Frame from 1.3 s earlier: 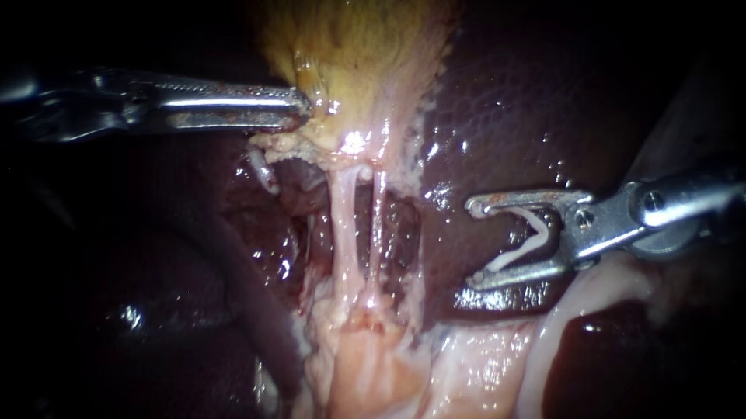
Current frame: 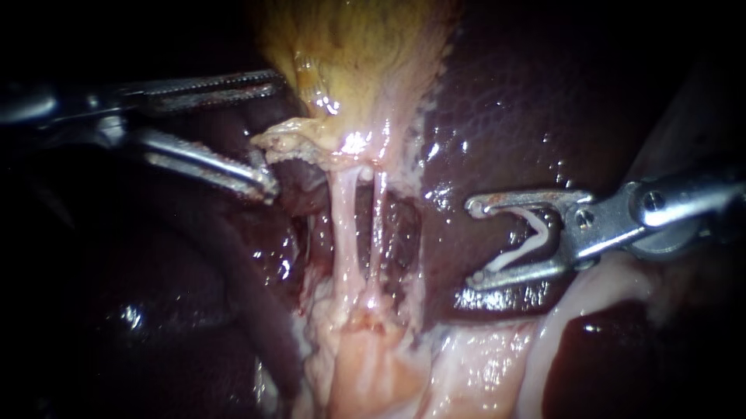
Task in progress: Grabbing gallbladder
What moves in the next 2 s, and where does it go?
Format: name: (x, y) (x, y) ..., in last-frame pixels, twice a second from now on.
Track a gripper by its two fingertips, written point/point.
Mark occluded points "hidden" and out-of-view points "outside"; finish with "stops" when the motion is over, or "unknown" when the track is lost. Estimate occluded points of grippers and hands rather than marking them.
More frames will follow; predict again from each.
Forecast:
yellow gallbladder: (356, 70) (357, 71) (356, 69) (344, 61) (337, 57)
left gripper: (283, 79)/(274, 192) (316, 106)/(319, 180) (315, 121)/(315, 141) (280, 105)/(278, 124) (259, 95)/(255, 114)

